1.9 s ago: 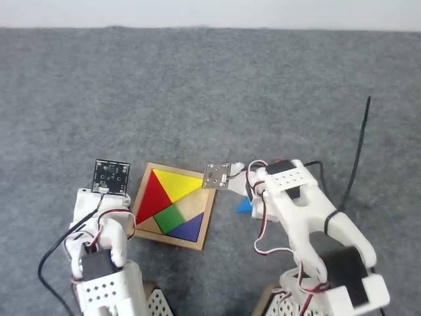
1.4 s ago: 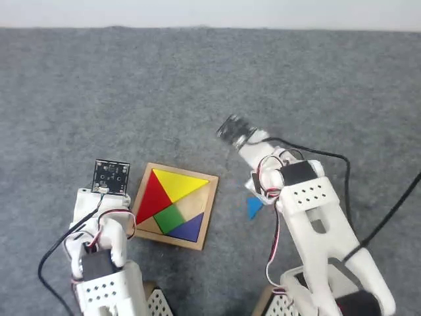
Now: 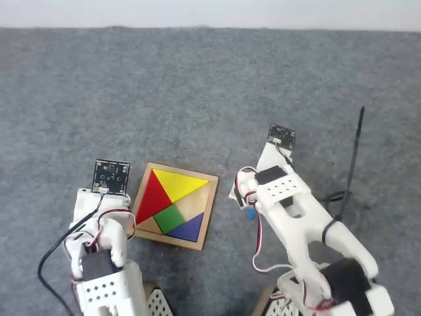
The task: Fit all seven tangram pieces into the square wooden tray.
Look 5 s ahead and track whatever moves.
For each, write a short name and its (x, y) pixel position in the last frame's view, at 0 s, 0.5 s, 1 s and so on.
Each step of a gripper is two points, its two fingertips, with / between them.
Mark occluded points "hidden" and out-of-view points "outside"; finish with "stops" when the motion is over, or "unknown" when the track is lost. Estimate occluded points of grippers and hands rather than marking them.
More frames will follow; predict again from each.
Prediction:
small light blue triangle: (255, 209) (256, 210) (257, 211) (261, 213) hidden (273, 213) (274, 217) (275, 218) (277, 220) (280, 235) (282, 243)
right gripper: (251, 201)/(272, 207) (251, 203)/(271, 208) (251, 204)/(270, 208) (255, 206)/(272, 208) (262, 208)/(278, 207) (266, 210)/(283, 209) (267, 213)/(285, 210) (269, 214)/(285, 209) (270, 213)/(286, 209) (270, 199)/(286, 194) (270, 198)/(286, 192)

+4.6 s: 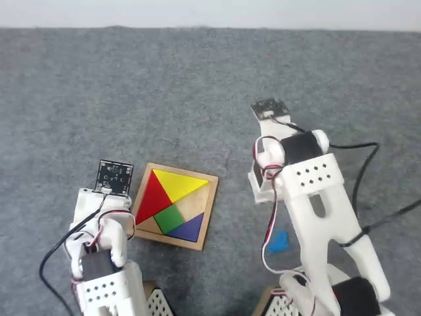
small light blue triangle: (280, 243) (282, 243) (279, 244) (277, 243) (254, 234) (235, 226) (232, 223) hidden hidden (239, 219) hidden
right gripper: (270, 192)/(285, 187) (270, 200)/(286, 194) (283, 241)/(295, 225) (280, 247)/(286, 230) (255, 240)/(262, 226) (236, 230)/(245, 218) (237, 228)/(239, 213) (238, 230)/(233, 214) (239, 232)/(233, 215) (240, 227)/(235, 213) (222, 219)/(216, 206)

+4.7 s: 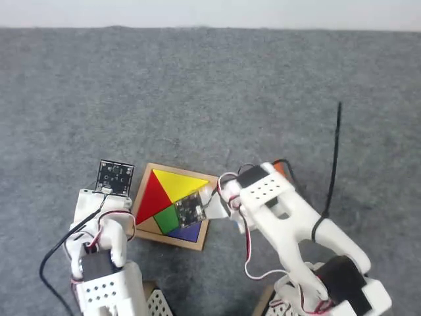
small light blue triangle: (239, 219) hidden hidden hidden (205, 226) (214, 237) hidden hidden hidden hidden hidden
right gripper: (240, 224)/(236, 211) (211, 215)/(204, 204) (200, 214)/(192, 202) (203, 216)/(195, 205) (212, 216)/(205, 202) (229, 218)/(228, 199) (220, 246)/(219, 226) (221, 249)/(218, 228) (217, 250)/(212, 232) (209, 244)/(208, 230) (207, 232)/(209, 219)

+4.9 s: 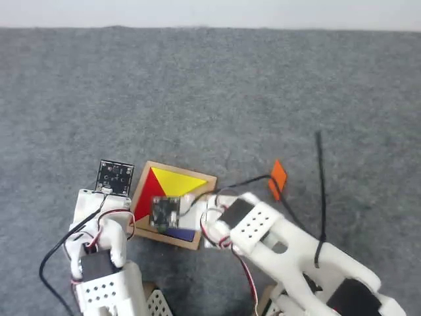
left gripper: (105, 214)/(114, 215) (105, 214)/(114, 215) (105, 213)/(114, 213) (105, 212)/(114, 213) (105, 212)/(114, 213) (103, 213)/(112, 213) (97, 214)/(106, 214) (71, 221)/(80, 218) (55, 225)/(64, 220) stops
right gripper: (210, 234)/(211, 221) (195, 223)/(200, 211) (186, 219)/(193, 208) (183, 217)/(191, 207) (182, 216)/(191, 205) (185, 217)/(191, 206) (186, 224)/(190, 211) (186, 227)/(188, 214) (187, 224)/(189, 211) (190, 219)/(192, 206) (185, 215)/(186, 202)

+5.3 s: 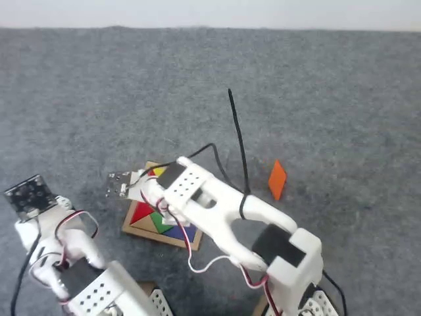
small light blue triangle: hidden hidden (189, 212) (182, 209) hidden (181, 205) stops
right gripper: (175, 214)/(174, 201) (182, 215)/(183, 202) (189, 216)/(192, 203) (183, 213)/(186, 199) (180, 213)/(182, 197) (212, 188)/(221, 173) (253, 167)/(275, 170) (265, 168)/(289, 179) (267, 172)/(288, 182) (262, 169)/(284, 172) (240, 176)/(254, 168)

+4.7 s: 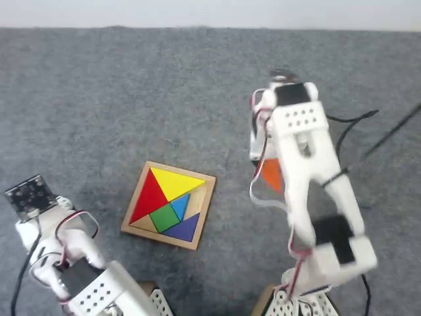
orange parallelogram: (272, 172) hidden hidden hidden (174, 161) (177, 153) (182, 138) (188, 128) (201, 142) (209, 157) (203, 170)
left gripper: (56, 224)/(64, 219) (56, 224)/(64, 219) (56, 224)/(64, 219) (56, 224)/(64, 219) (56, 224)/(64, 219) (78, 206)/(89, 203) (116, 176)/(129, 175) (153, 153)/(174, 159) (164, 146)/(194, 159) (164, 144)/(194, 155) (150, 144)/(185, 148)
right gripper: (258, 166)/(282, 165) (229, 183)/(236, 170) (205, 190)/(204, 169) (190, 181)/(192, 159) (175, 173)/(179, 149) (170, 159)/(180, 139) (172, 140)/(188, 127) (176, 126)/(197, 118) (191, 138)/(211, 130) (200, 155)/(218, 145) (193, 176)/(213, 164)

